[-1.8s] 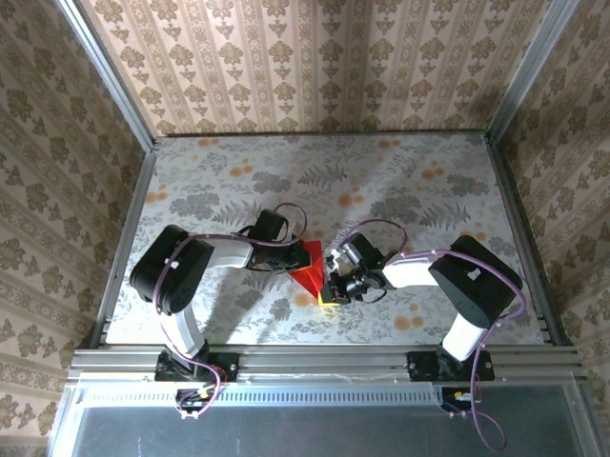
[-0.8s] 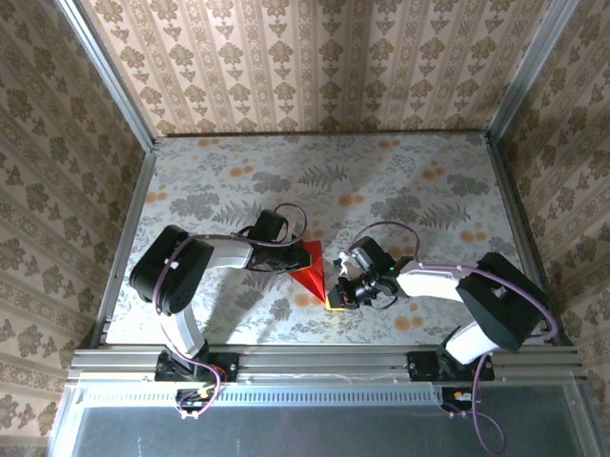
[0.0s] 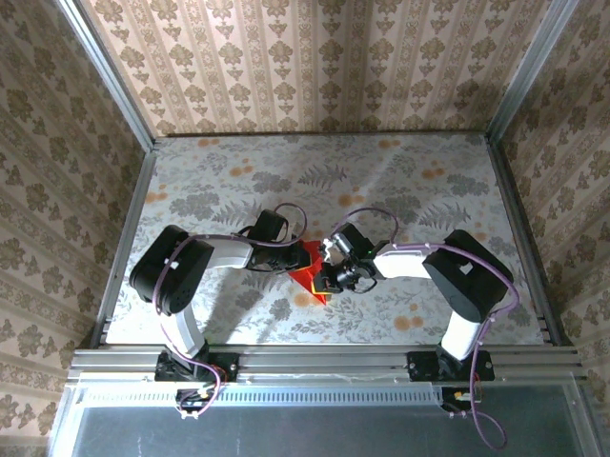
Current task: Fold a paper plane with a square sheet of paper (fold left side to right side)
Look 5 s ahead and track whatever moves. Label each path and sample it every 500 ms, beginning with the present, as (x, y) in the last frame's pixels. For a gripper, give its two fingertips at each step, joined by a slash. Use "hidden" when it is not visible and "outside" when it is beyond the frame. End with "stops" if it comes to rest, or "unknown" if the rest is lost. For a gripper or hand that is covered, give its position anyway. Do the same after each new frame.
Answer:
robot's right gripper: (314, 290)/(315, 290) (316, 293)/(317, 293) (321, 298)/(321, 298) (324, 301)/(324, 301) (328, 306)/(328, 306) (319, 291)/(320, 291) stops

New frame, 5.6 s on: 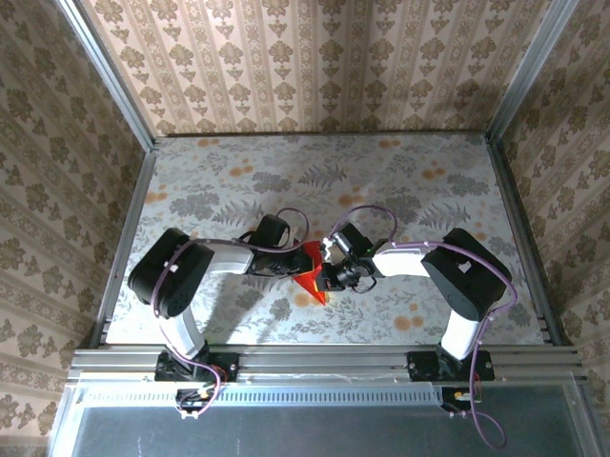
robot's left gripper: (313, 268)/(313, 268) (302, 246)/(302, 246) (291, 229)/(291, 229) (302, 246)/(302, 246) (309, 261)/(309, 261) (309, 261)/(309, 261) (309, 261)/(309, 261) (309, 261)/(309, 261) (309, 261)/(309, 261) (309, 261)/(309, 261) (303, 251)/(310, 250)
robot's right gripper: (321, 289)/(321, 289) (321, 289)/(321, 289) (321, 289)/(321, 289) (323, 290)/(324, 290) (324, 289)/(324, 289) (315, 277)/(315, 277) (314, 281)/(315, 281) (321, 288)/(322, 288) (328, 295)/(328, 295) (333, 300)/(334, 300) (335, 291)/(339, 291)

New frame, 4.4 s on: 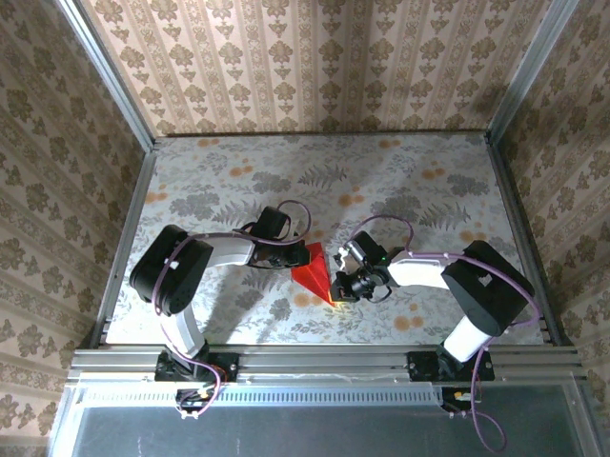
red folded paper: (311, 270) (310, 269) (309, 268) (309, 268) (316, 255) (314, 237) (311, 236) (313, 236) (318, 225) (323, 212) (325, 211)
robot's left gripper: (309, 261)/(309, 261) (305, 257)/(309, 256) (279, 244)/(290, 243) (262, 245)/(275, 243) (259, 235)/(273, 233) (295, 234)/(302, 237) (313, 237)/(317, 240) (316, 236)/(316, 236) (316, 226)/(316, 226) (322, 210)/(322, 210) (327, 216)/(328, 216)
robot's right gripper: (332, 299)/(333, 300) (335, 297)/(337, 297) (329, 274)/(337, 273) (321, 271)/(326, 271) (328, 257)/(329, 256) (331, 239)/(332, 239) (325, 243)/(326, 243) (325, 244)/(326, 243) (347, 237)/(356, 230) (343, 238)/(351, 230) (332, 243)/(337, 234)

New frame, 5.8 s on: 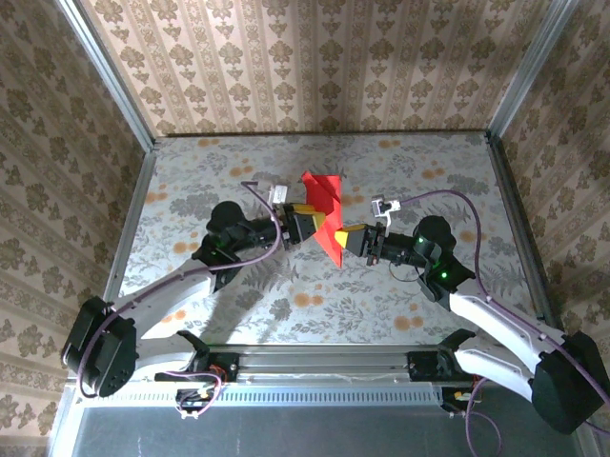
red folded paper: (326, 214) (331, 226) (337, 237) (342, 248) (342, 249) (342, 249) (342, 249) (342, 249) (342, 249) (342, 249) (337, 255)
robot's left gripper: (322, 212)/(324, 216) (267, 213)/(279, 220) (213, 233)/(233, 233) (207, 238)/(228, 237) (210, 238)/(233, 237) (228, 236)/(250, 234) (251, 238)/(269, 235) (295, 240)/(312, 239) (321, 240)/(333, 238) (333, 240)/(334, 239) (326, 235)/(326, 235)
robot's right gripper: (337, 232)/(337, 232) (351, 227)/(351, 227) (363, 228)/(363, 228) (346, 250)/(347, 248) (331, 269)/(342, 258) (333, 258)/(360, 247) (369, 249)/(397, 256) (377, 249)/(401, 260) (379, 251)/(403, 263) (377, 251)/(401, 262) (377, 249)/(399, 258)

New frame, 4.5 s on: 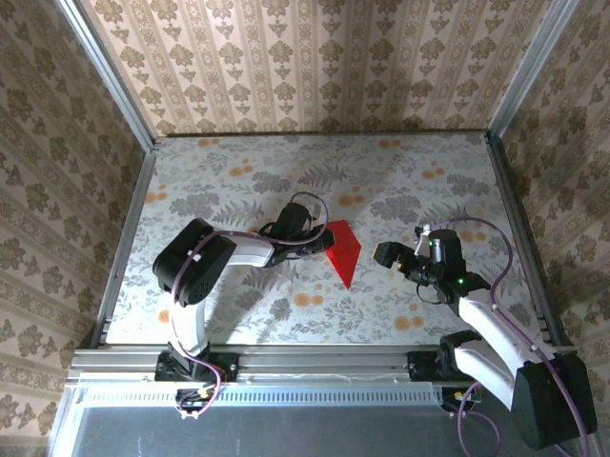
red folded paper: (342, 249) (337, 255) (332, 260) (328, 266) (327, 266) (329, 267) stops
robot's left gripper: (333, 240)/(334, 239) (325, 235)/(325, 235) (320, 248)/(320, 248) (320, 256)/(320, 256) (317, 257)/(317, 257) (305, 261)/(313, 263) (301, 270)/(312, 277) (328, 283)/(341, 296) (332, 284)/(343, 298) (327, 285)/(334, 295) (329, 290)/(330, 291)
robot's right gripper: (377, 251)/(400, 262) (377, 249)/(398, 258) (354, 252)/(365, 250) (339, 260)/(342, 255) (337, 251)/(338, 249) (339, 251)/(339, 251) (346, 251)/(346, 251) (347, 254)/(348, 255) stops

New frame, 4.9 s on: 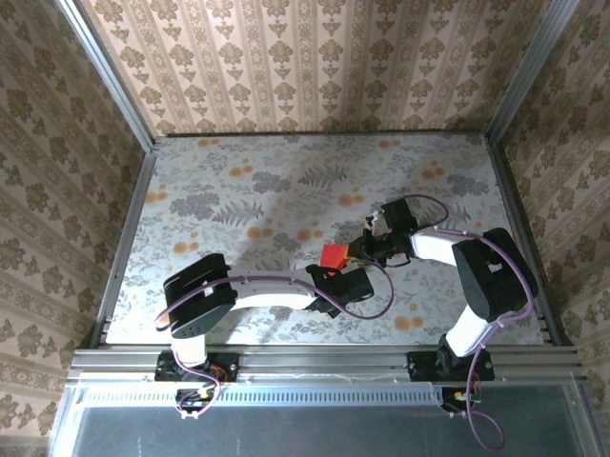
red folded paper: (331, 271) (333, 272) (332, 272) (338, 265) (343, 260) stops
robot's left gripper: (329, 290)/(331, 292) (327, 292)/(327, 292) (330, 288)/(330, 288) (338, 280)/(338, 280) (344, 277)/(345, 277) (345, 273)/(345, 273) (346, 273)/(346, 273) (347, 274)/(347, 274) (340, 275)/(345, 273) (334, 272)/(341, 269) (340, 267)/(345, 265)
robot's right gripper: (346, 256)/(347, 256) (353, 246)/(360, 252) (381, 243)/(390, 249) (374, 256)/(382, 262) (362, 254)/(369, 259) (351, 257)/(359, 262) (347, 254)/(354, 259) stops

